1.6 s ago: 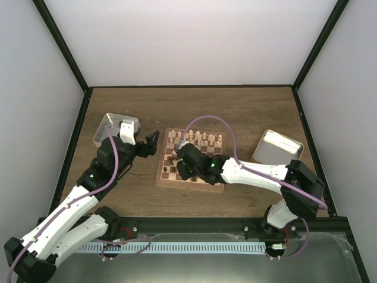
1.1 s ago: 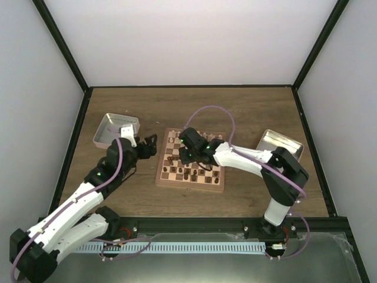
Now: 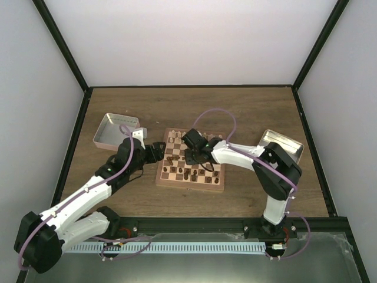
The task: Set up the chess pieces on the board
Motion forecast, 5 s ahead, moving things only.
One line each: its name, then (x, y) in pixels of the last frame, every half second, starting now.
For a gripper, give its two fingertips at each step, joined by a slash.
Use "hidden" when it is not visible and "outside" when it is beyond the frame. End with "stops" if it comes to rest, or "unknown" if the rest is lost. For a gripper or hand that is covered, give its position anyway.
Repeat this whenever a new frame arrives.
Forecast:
dark chess knight: hidden hidden (180, 145) (179, 145) (180, 144) (178, 134) (176, 128) (176, 127) (171, 128) (160, 134) (153, 140)
left gripper: (166, 143)/(157, 144) (169, 141)/(163, 141) (173, 139)/(168, 138) (177, 142)/(173, 140) (179, 141)/(178, 139) (176, 130)/(175, 127) (174, 124)/(173, 121) (174, 123)/(173, 120) (170, 125)/(169, 122) (160, 131)/(158, 128) (153, 137)/(152, 133)
right gripper: (187, 162)/(188, 159) (183, 156)/(184, 153) (179, 150)/(180, 147) (177, 149)/(179, 146) (175, 150)/(182, 143) (183, 140)/(189, 137) (183, 134)/(185, 131) (182, 131)/(183, 128) (183, 132)/(184, 129) (192, 141)/(194, 139) (206, 160)/(208, 158)

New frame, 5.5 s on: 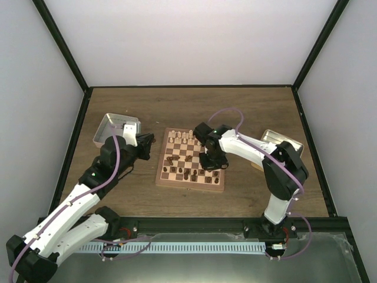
dark chess knight: (153, 140) (152, 140) (153, 141) (158, 147) hidden (174, 171) (173, 173) hidden hidden hidden (171, 176)
left gripper: (154, 137)/(153, 134) (153, 137)/(152, 134) (154, 138)/(153, 135) (161, 150)/(159, 146) (169, 171)/(167, 169) (172, 170)/(170, 168) (175, 171)/(172, 168) (174, 175)/(170, 173) (174, 176)/(169, 175) (173, 166)/(167, 166) (169, 146)/(163, 147)
right gripper: (204, 167)/(207, 165) (205, 172)/(209, 171) (203, 169)/(209, 168) (200, 158)/(204, 155) (204, 154)/(204, 147) (202, 149)/(204, 143) (200, 146)/(204, 142) (201, 146)/(205, 142) (200, 145)/(204, 141) (196, 147)/(200, 142) (189, 149)/(192, 145)

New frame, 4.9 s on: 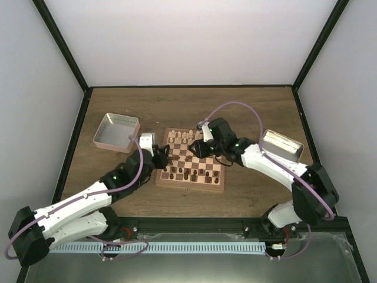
dark chess rook: (188, 158) (188, 158) (188, 158) hidden hidden hidden hidden hidden (180, 153) (179, 153) hidden
left gripper: (170, 146)/(163, 147) (168, 145)/(162, 146) (157, 143)/(149, 146) (154, 145)/(146, 148) (153, 145)/(145, 148) (153, 146)/(145, 149) (161, 150)/(153, 151) (176, 155)/(169, 153) (181, 155)/(174, 151) (180, 155)/(177, 153) (172, 159)/(170, 157)
right gripper: (188, 149)/(192, 144) (191, 154)/(193, 149) (184, 157)/(189, 154) (185, 160)/(190, 156) (183, 160)/(187, 157) (180, 161)/(183, 158) (182, 156)/(185, 153) (184, 150)/(186, 147) (179, 152)/(181, 150) (178, 152)/(180, 148) (186, 140)/(191, 135)

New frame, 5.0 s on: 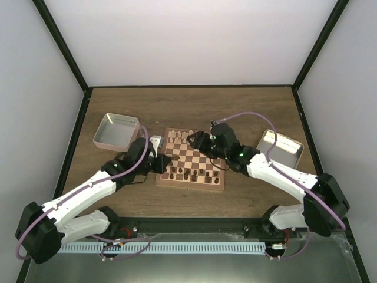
dark chess bishop: (170, 161) (170, 161) (170, 161) (170, 161) (170, 161) hidden hidden hidden hidden (178, 146) (185, 144)
left gripper: (171, 160)/(170, 157) (166, 171)/(164, 169) (167, 175)/(163, 173) (167, 174)/(163, 172) (170, 156)/(167, 152) (172, 162)/(168, 159) (174, 162)/(170, 159) (174, 160)/(171, 157) (176, 155)/(174, 153) (179, 150)/(178, 148) (186, 147)/(184, 145)
right gripper: (187, 139)/(192, 134) (193, 140)/(198, 136) (194, 141)/(199, 137) (190, 144)/(195, 140) (183, 151)/(188, 145) (192, 148)/(196, 143) (192, 148)/(196, 143) (189, 148)/(193, 143) (186, 150)/(192, 145) (184, 152)/(193, 148) (186, 151)/(193, 142)

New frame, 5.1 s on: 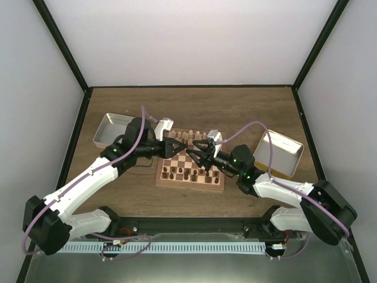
dark chess bishop: (186, 144) (187, 144) (187, 143) (190, 143) (199, 144) (203, 148) (201, 150) (190, 151) (190, 150) (190, 144) (189, 130)
left gripper: (187, 147)/(185, 144) (188, 147)/(186, 145) (188, 147)/(186, 144) (184, 147)/(181, 144) (178, 153)/(175, 149) (177, 157)/(173, 154) (181, 155)/(177, 151) (193, 149)/(192, 145) (192, 151)/(191, 148) (191, 139)/(190, 136) (188, 126)/(187, 122)
right gripper: (186, 151)/(193, 141) (185, 151)/(191, 141) (183, 151)/(189, 142) (187, 148)/(190, 144) (196, 148)/(199, 145) (200, 153)/(202, 151) (198, 155)/(200, 152) (187, 156)/(189, 153) (184, 157)/(191, 150) (191, 151)/(197, 145) (190, 136)/(193, 133)

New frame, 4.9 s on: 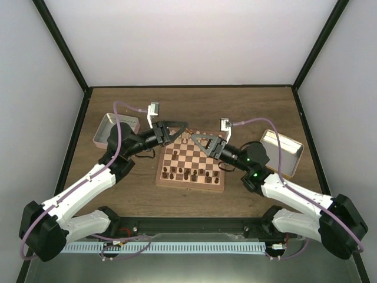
dark chess bishop: (189, 131) (188, 127) (187, 133) (199, 153) hidden hidden hidden hidden (201, 177) stops
left gripper: (188, 126)/(187, 123) (187, 123)/(186, 120) (187, 128)/(186, 125) (165, 134)/(157, 134) (160, 137)/(150, 139) (156, 135)/(145, 139) (154, 134)/(143, 139) (154, 135)/(144, 139) (155, 135)/(145, 139) (154, 137)/(144, 140) (151, 139)/(142, 141)
right gripper: (191, 137)/(194, 134) (188, 131)/(190, 127) (188, 138)/(189, 135) (199, 155)/(200, 152) (198, 171)/(201, 169) (195, 177)/(199, 175) (197, 178)/(201, 177) (196, 177)/(202, 176) (192, 170)/(198, 168) (178, 158)/(183, 155) (170, 156)/(177, 154)

